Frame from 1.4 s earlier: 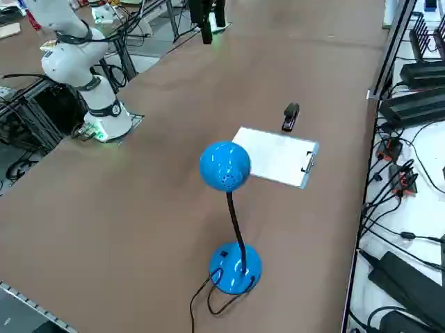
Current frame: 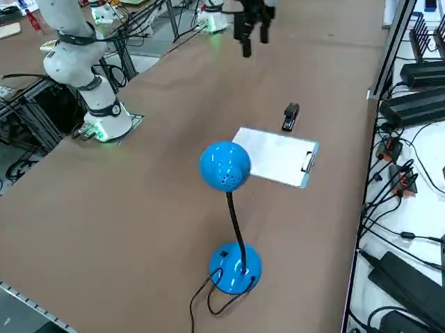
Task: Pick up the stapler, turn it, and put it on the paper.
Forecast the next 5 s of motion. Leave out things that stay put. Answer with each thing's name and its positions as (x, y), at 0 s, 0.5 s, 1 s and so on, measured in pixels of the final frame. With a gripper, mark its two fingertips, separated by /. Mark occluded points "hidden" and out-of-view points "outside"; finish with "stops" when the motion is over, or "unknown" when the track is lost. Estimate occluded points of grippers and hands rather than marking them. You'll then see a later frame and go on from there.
black stapler: (291, 117) (291, 117) (291, 117) (291, 117) (291, 117) (291, 117) (291, 117) (291, 114) (291, 111) (291, 108) (281, 110)
gripper: (246, 56)/(264, 43) (274, 75)/(297, 67) (287, 94)/(313, 91) (287, 101)/(311, 103) (286, 101)/(309, 103) (284, 105)/(307, 108) (282, 108)/(303, 111) (282, 111)/(301, 114) (286, 113)/(296, 115) (287, 105)/(297, 105) (277, 90)/(287, 89)

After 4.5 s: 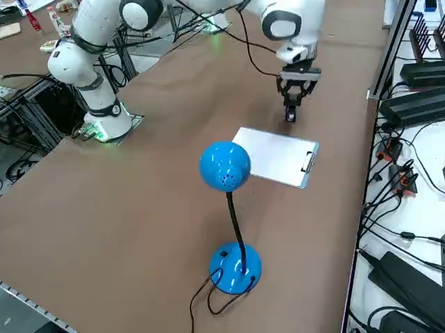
black stapler: (291, 108) (281, 110) (270, 112) (264, 120) (264, 133) (265, 138) (266, 139) (266, 140) (266, 144) stops
gripper: (287, 105)/(297, 105) (277, 90)/(287, 89) (264, 100)/(271, 96) (262, 129)/(266, 123) (263, 141)/(266, 133) (267, 144)/(269, 136) (266, 145)/(268, 138) (267, 144)/(269, 136) (266, 148)/(269, 140) (266, 150)/(268, 142) (266, 150)/(271, 137)

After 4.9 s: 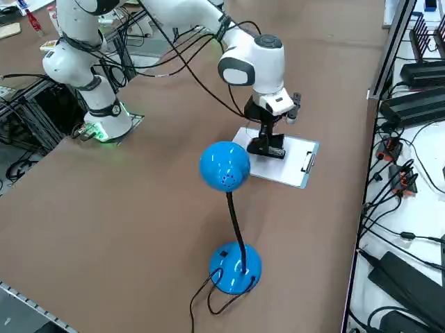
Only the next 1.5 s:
gripper: (266, 151)/(269, 140) (266, 137)/(273, 120) (249, 98)/(261, 81) (220, 63)/(235, 46)

